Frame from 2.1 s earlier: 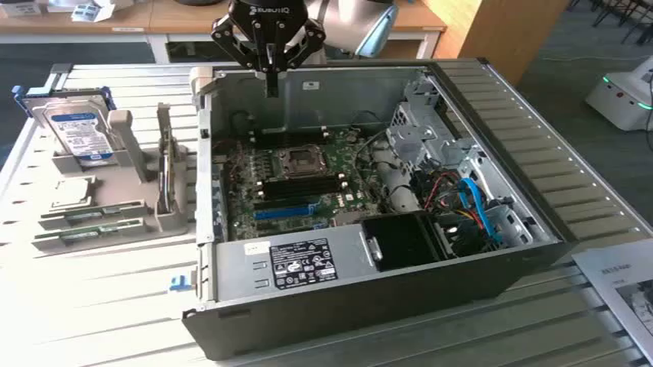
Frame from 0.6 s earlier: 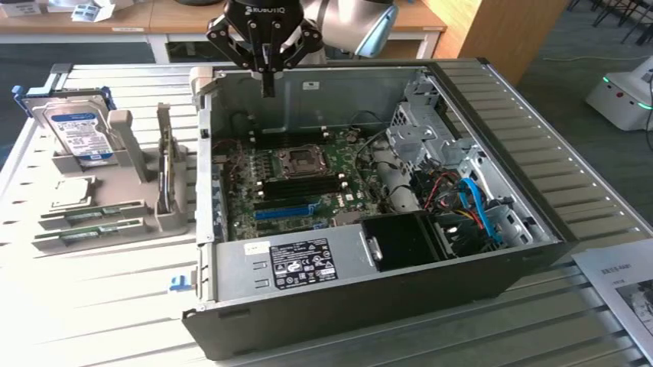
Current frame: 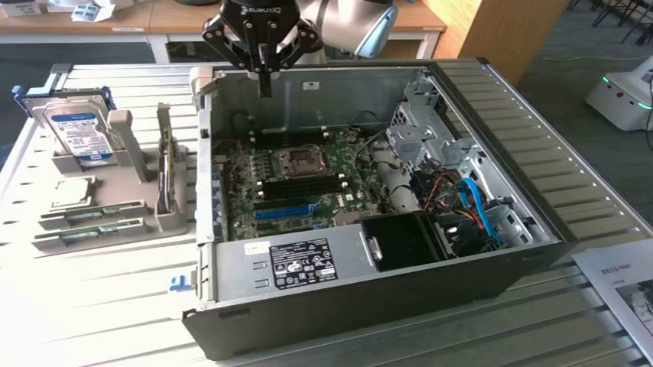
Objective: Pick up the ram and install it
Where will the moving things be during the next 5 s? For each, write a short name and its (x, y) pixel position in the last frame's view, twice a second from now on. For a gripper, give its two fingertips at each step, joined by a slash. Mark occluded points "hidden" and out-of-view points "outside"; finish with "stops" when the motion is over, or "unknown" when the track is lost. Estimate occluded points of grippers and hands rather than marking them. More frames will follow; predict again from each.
gripper: (296, 84)/(296, 84) (292, 84)/(292, 84) (287, 84)/(287, 84) (280, 85)/(280, 85) (274, 85)/(274, 85) (269, 85)/(269, 85) (263, 85)/(263, 85) (257, 86)/(257, 86) (252, 86)/(252, 86) (248, 86)/(247, 86) (243, 86)/(243, 86)

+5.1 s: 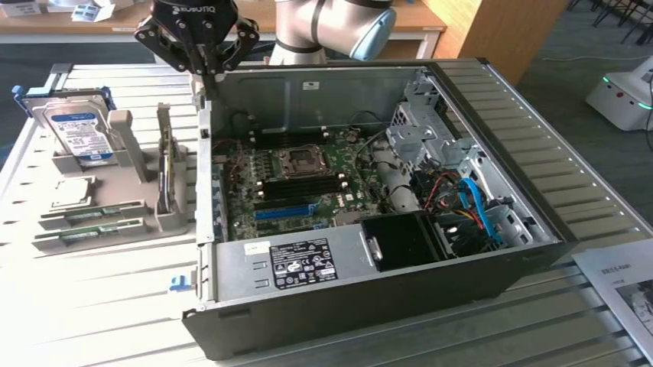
gripper: (242, 86)/(242, 86) (236, 87)/(236, 87) (230, 87)/(230, 87) (224, 87)/(224, 87) (218, 88)/(217, 88) (209, 88)/(209, 88) (200, 88)/(200, 88) (192, 89)/(192, 89) (183, 89)/(183, 89) (174, 90)/(174, 90) (164, 90)/(163, 90)

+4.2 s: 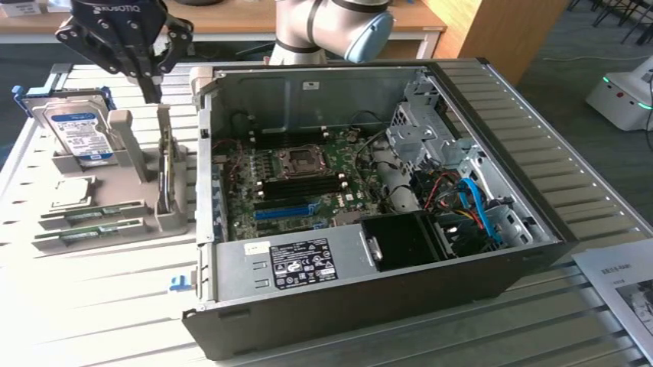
gripper: (180, 89)/(180, 89) (170, 90)/(170, 90) (159, 90)/(159, 90) (149, 91)/(149, 91) (139, 92)/(138, 92) (128, 92)/(128, 92) (117, 93)/(117, 93) (107, 93)/(107, 93) (97, 94)/(97, 94) (88, 94)/(87, 94) (78, 95)/(78, 95)

